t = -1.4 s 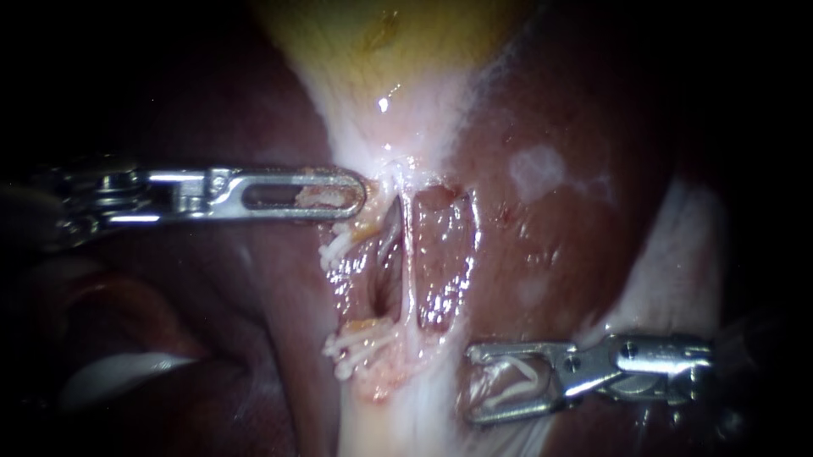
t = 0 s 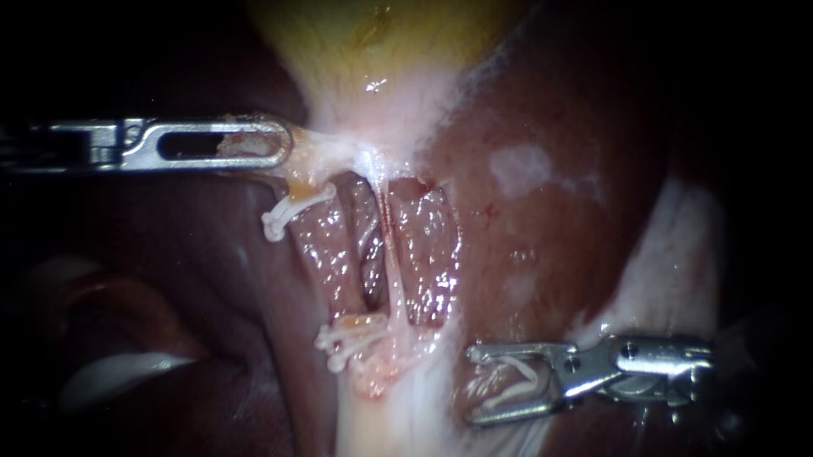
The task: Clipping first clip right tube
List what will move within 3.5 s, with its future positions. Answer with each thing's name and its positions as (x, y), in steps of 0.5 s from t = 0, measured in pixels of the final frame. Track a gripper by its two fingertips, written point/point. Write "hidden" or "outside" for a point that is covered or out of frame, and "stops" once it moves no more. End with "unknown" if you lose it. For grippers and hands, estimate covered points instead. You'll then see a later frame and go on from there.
white surgical clip: (508, 382) (504, 373) (467, 315) (438, 296) (409, 278) (392, 282) (382, 299) (376, 308)
right gripper: (469, 350)/(470, 419) (465, 343)/(467, 410) (429, 287)/(427, 357) (402, 271)/(397, 335) (374, 255)/(366, 313) (357, 262)/(349, 317) (346, 285)/(340, 331) (338, 298)/(334, 334)

